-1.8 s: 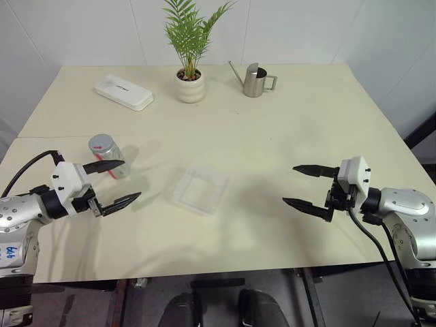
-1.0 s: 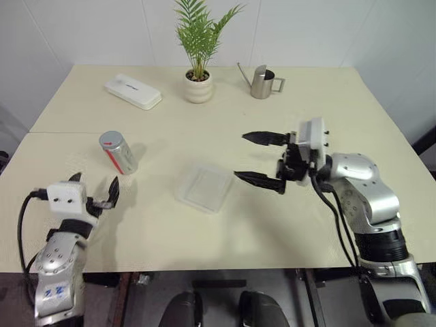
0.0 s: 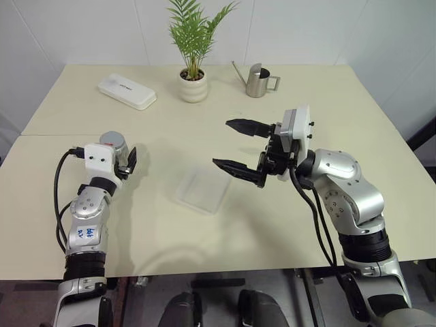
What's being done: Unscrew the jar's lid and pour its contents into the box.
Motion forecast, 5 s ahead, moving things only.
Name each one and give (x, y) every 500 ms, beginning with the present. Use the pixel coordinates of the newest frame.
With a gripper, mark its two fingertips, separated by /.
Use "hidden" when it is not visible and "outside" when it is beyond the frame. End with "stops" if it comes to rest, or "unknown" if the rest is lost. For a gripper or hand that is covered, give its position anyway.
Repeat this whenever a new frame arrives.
silver jar with red stripe: (119, 154) (145, 147) (176, 154) (183, 157) (183, 155) (185, 159) (188, 162) (190, 162) (189, 162) stops
grey lid with red arrow: (112, 140) (140, 132) (173, 138) (179, 142) (179, 139) (182, 142) stops
left gripper: (102, 144)/(135, 146) (135, 136)/(161, 144) (173, 142)/(192, 157) (179, 144)/(196, 162) (181, 144)/(199, 160) (186, 147)/(202, 164) (191, 149)/(205, 167) (193, 149)/(207, 167) (192, 149)/(207, 166) (189, 152)/(204, 170) (190, 151)/(205, 169)
right gripper: (225, 122)/(212, 159) (211, 107)/(194, 142) (188, 114)/(170, 143) (176, 125)/(157, 154) (174, 125)/(160, 148) (174, 123)/(165, 153) (175, 121)/(171, 157) (172, 118)/(167, 156) (190, 115)/(182, 150) (235, 115)/(229, 144) (186, 118)/(181, 153)

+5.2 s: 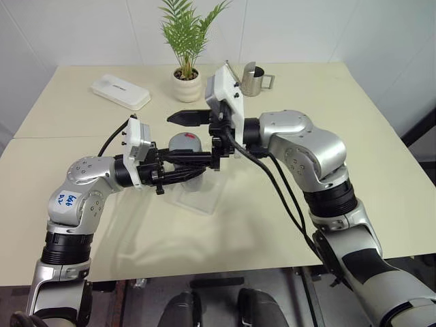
silver jar with red stripe: (188, 164) (187, 163) (186, 165) (186, 166) (186, 166) (184, 170) (178, 166) (177, 160) (164, 138) (180, 124) (199, 134)
grey lid with red arrow: (185, 144) (184, 143) (183, 146) (183, 147) (183, 148) (214, 102) (274, 178) (280, 179) (284, 181) (287, 181) (287, 181)
left gripper: (192, 151)/(206, 169) (191, 150)/(205, 168) (191, 152)/(204, 170) (190, 153)/(204, 171) (190, 153)/(203, 172) (189, 157)/(201, 174) (183, 154)/(196, 170) (182, 149)/(195, 164) (169, 126)/(181, 145) (180, 120)/(194, 116) (206, 140)/(216, 134)
right gripper: (166, 119)/(161, 157) (175, 121)/(169, 156) (202, 125)/(199, 159) (183, 119)/(180, 155) (171, 133)/(168, 163) (203, 89)/(196, 110) (273, 169)/(262, 181) (282, 154)/(264, 171) (256, 157)/(245, 185) (253, 157)/(242, 185) (253, 156)/(240, 181)

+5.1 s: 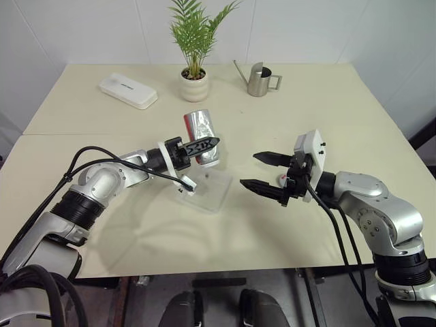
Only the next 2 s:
silver jar with red stripe: (202, 138) (162, 139) (106, 138) (89, 146) (87, 151)
left gripper: (211, 144)/(220, 140) (162, 139)/(177, 137) (96, 130)/(118, 132) (76, 138)/(105, 141) (75, 149)/(110, 153)
right gripper: (253, 155)/(239, 181) (255, 155)/(242, 182) (258, 154)/(245, 183) (259, 156)/(248, 188) (259, 158)/(249, 190)

